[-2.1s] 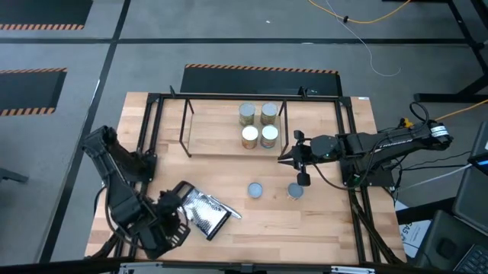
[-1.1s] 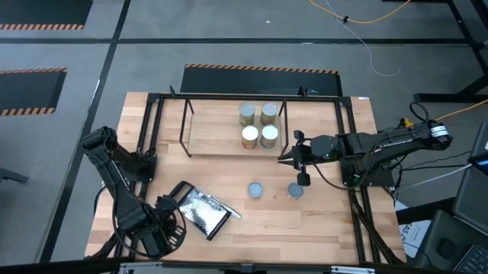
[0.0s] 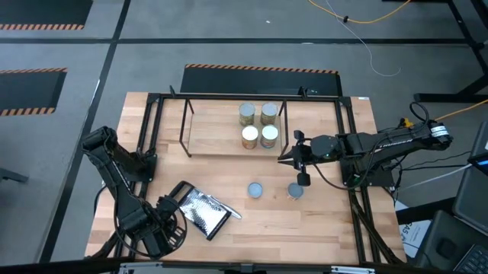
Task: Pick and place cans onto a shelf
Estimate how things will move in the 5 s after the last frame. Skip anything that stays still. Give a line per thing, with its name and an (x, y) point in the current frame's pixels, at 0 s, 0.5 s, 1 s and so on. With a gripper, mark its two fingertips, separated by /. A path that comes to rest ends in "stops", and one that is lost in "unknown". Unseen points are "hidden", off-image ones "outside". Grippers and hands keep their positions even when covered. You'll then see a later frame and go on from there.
robot's left gripper: (168, 224)/(170, 225) (168, 224)/(168, 225) (180, 223)/(180, 224) (209, 188)/(209, 188) (219, 143)/(219, 143) (222, 121)/(222, 121) (228, 122)/(228, 122) (228, 124)/(228, 124) (229, 124)/(229, 126) (229, 123)/(229, 126) (229, 117)/(229, 120)

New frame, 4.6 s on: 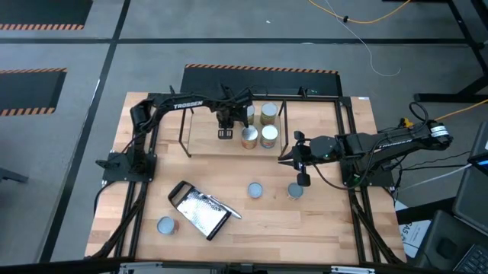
small can with pale label: (295, 191) (295, 191) (295, 191) (295, 191) (295, 191) hidden hidden hidden hidden hidden (260, 179)
robot's left gripper: (229, 123)/(229, 126) (229, 116)/(228, 120) (210, 133)/(210, 136) (208, 149)/(207, 152) stops
robot's right gripper: (279, 163)/(279, 160) (278, 163)/(278, 160) (278, 168)/(276, 159) (289, 191)/(289, 185) (288, 197)/(292, 192) (285, 196)/(290, 191) (285, 195)/(290, 190) (286, 194)/(291, 189) (288, 193)/(292, 190) (290, 191)/(291, 191) (276, 192)/(276, 192)

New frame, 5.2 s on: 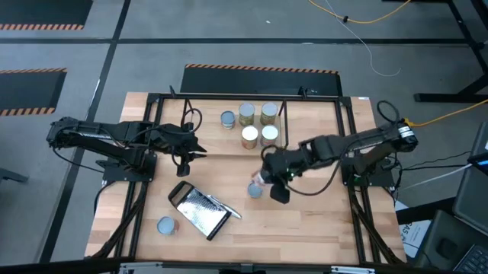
small can with pale label: (260, 179) (241, 157) (225, 140) hidden hidden hidden hidden hidden hidden hidden hidden
robot's right gripper: (266, 182)/(266, 182) (240, 151)/(240, 151) (230, 145)/(230, 144) stops

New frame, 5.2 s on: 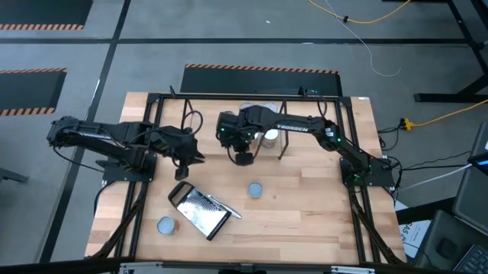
small can with red label: (168, 225) (168, 225) (168, 225) hidden hidden hidden hidden hidden hidden (178, 243) (194, 209)
robot's left gripper: (205, 159)/(205, 162) (184, 197)/(184, 200) (165, 227)/(167, 228) (169, 231)/(171, 233) (171, 229)/(174, 231) (171, 228)/(174, 231) (170, 230)/(173, 232) (172, 231)/(173, 231) (170, 234)/(170, 234) (166, 254)/(166, 254) (188, 215)/(188, 216)
robot's right gripper: (236, 150)/(236, 147) (238, 161)/(237, 158) (238, 166)/(237, 163) (238, 166)/(237, 163) (238, 166)/(237, 163) (238, 166)/(237, 163) (238, 166)/(237, 163) (244, 169)/(243, 166) (254, 180)/(253, 178) (266, 185)/(265, 182) (274, 184)/(273, 181)

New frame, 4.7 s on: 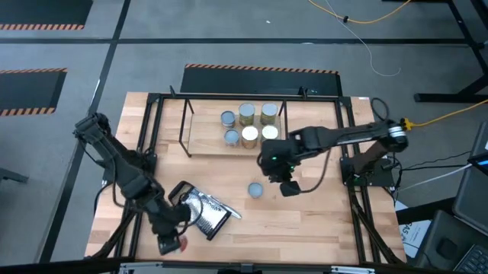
small can with red label: (178, 243) (204, 186) (213, 142) (210, 131) (207, 121) (208, 120) (208, 120) (208, 120) (210, 120) (211, 124) (209, 128)
robot's left gripper: (173, 246)/(173, 246) (197, 192)/(197, 192) (208, 148)/(208, 148) (205, 131)/(205, 131) (204, 125)/(204, 125) (206, 123)/(206, 123) (206, 123)/(206, 124) (208, 121)/(209, 122) (209, 120)/(209, 121) (213, 114)/(213, 115) (207, 123)/(207, 124)

